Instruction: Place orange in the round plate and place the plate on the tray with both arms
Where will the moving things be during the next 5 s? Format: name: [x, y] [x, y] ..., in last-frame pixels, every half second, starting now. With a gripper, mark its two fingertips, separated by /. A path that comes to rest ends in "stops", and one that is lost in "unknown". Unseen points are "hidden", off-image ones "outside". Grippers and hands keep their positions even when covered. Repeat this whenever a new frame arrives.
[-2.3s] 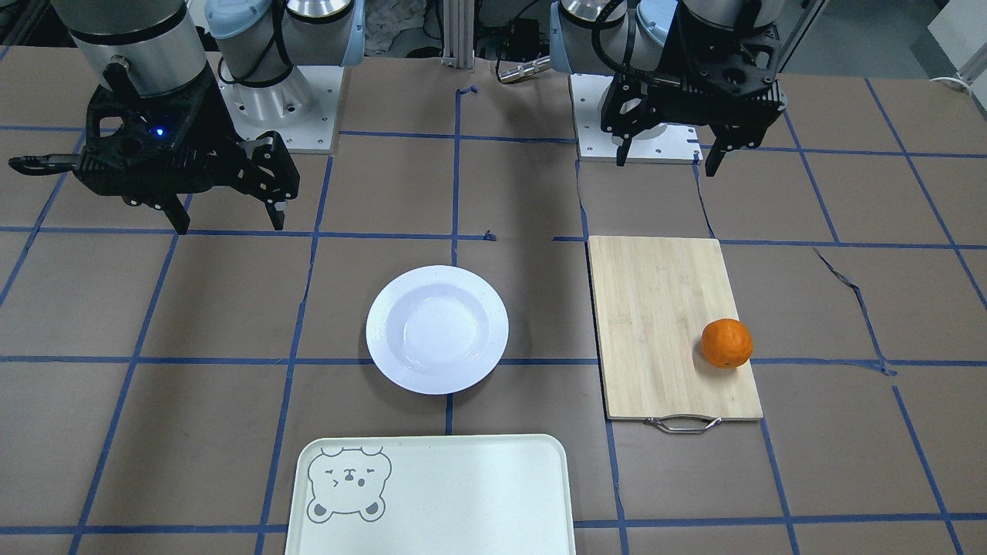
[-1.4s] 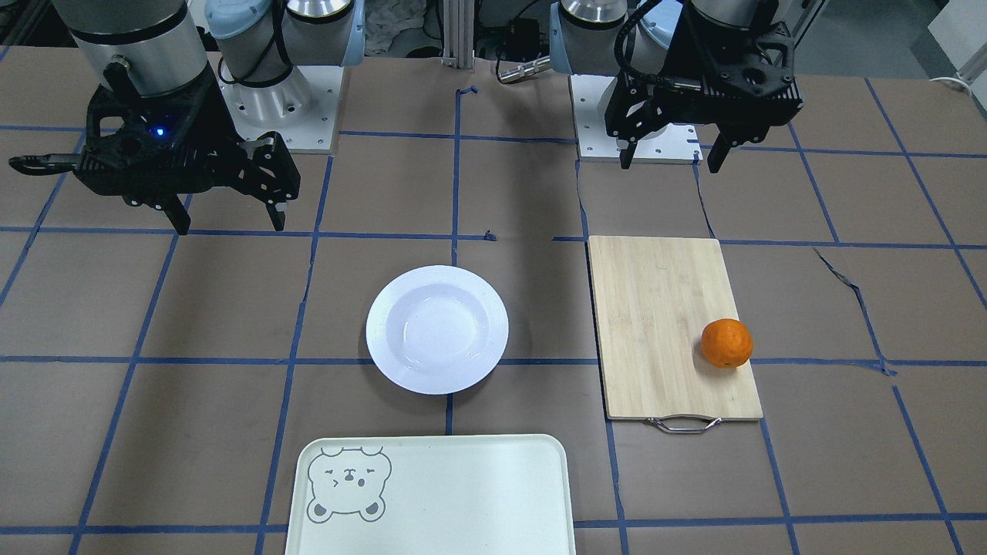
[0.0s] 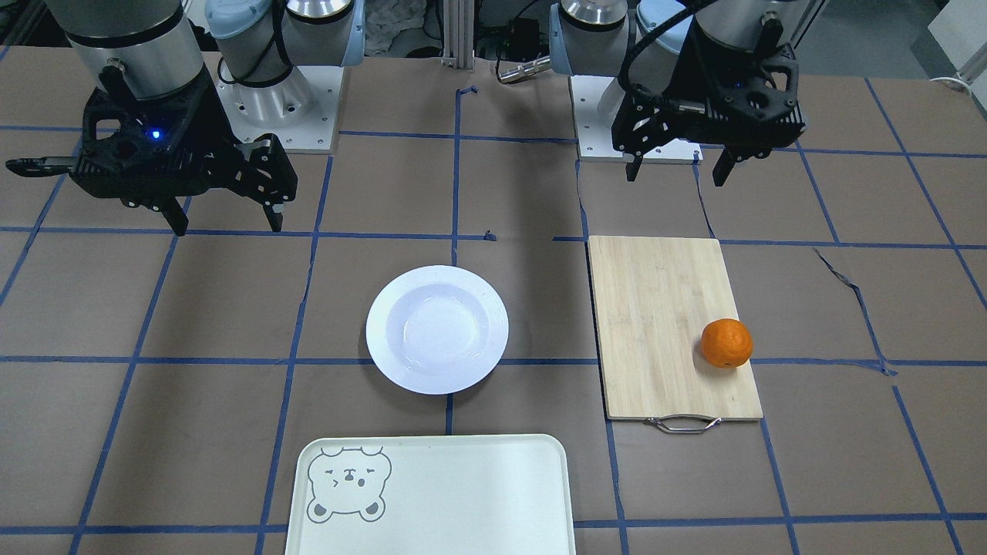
orange: [726, 342] [726, 342] [725, 342] [712, 343] [699, 344] [683, 345] [578, 333] [474, 321] [425, 316] [420, 315] [416, 315]
robot's left gripper: [712, 181]/[633, 177] [738, 267]/[669, 265] [759, 311]/[700, 309] [752, 339]/[701, 334] [748, 351]/[704, 346] [698, 340]/[654, 338] [544, 310]/[503, 319] [452, 299]/[413, 311] [457, 300]/[406, 314] [510, 292]/[450, 302] [593, 205]/[520, 206]
robot's right gripper: [275, 226]/[189, 228] [275, 226]/[189, 228] [276, 226]/[189, 229] [276, 226]/[190, 229] [277, 226]/[190, 229] [278, 226]/[191, 228] [278, 225]/[191, 228] [279, 224]/[192, 227] [277, 226]/[190, 229] [283, 260]/[201, 264] [339, 311]/[276, 318]

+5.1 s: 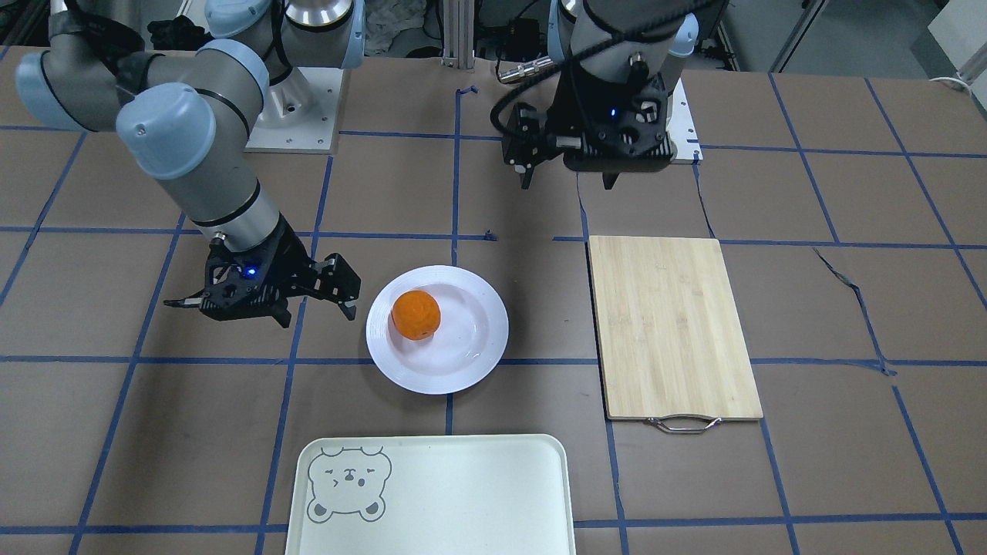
orange: [415, 315] [415, 315] [416, 315] [425, 316] [429, 317] [433, 317] [437, 319] [440, 327] [443, 334] [458, 352] [466, 399]
white round plate: [436, 328] [436, 328] [436, 328] [436, 328] [436, 328] [436, 328] [437, 330] [437, 338] [438, 346] [440, 359] [440, 393]
robot's left gripper: [602, 185]/[527, 185] [621, 157]/[546, 149] [687, 175]/[608, 166] [705, 175]/[626, 164] [707, 170]/[629, 160] stops
robot's right gripper: [349, 314]/[289, 320] [382, 315]/[332, 322] [389, 313]/[341, 319] [398, 315]/[353, 321] [409, 314]/[365, 319] [410, 317]/[369, 320] [405, 322]/[380, 324] [399, 325]/[390, 325] [398, 334]/[394, 334] [397, 347]/[394, 347] [393, 366]/[390, 366]

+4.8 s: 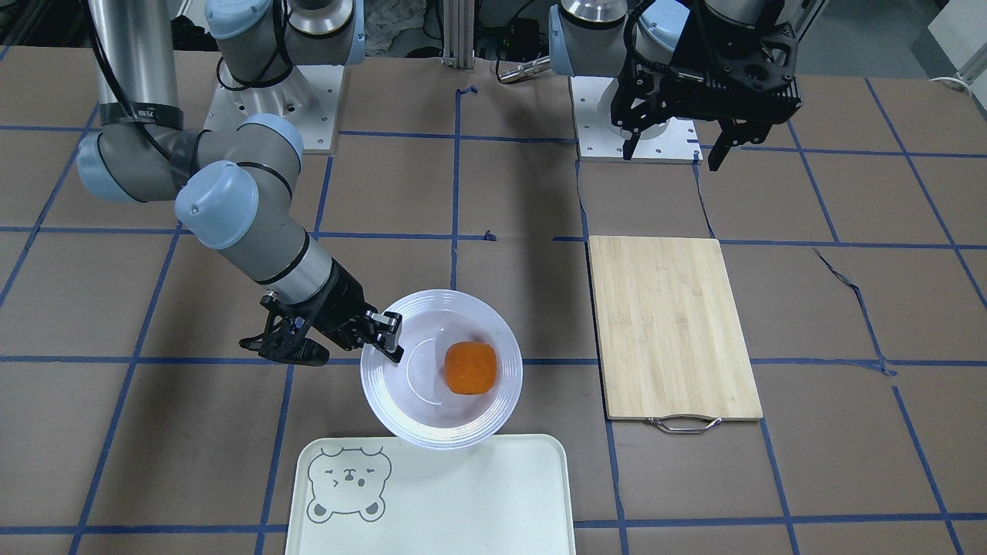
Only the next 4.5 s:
orange: [470, 367] [458, 459] [445, 544] [438, 546] [432, 548] stops
white round plate: [441, 368] [438, 439] [435, 504] stops
robot's right gripper: [397, 355]/[394, 355] [386, 419]/[383, 418] [385, 502]/[382, 501] [385, 505]/[383, 504] [364, 512]/[339, 502] [314, 491]/[257, 474] [267, 344]/[194, 334] [250, 224]/[165, 228] [253, 214]/[169, 219] [252, 215]/[167, 219]

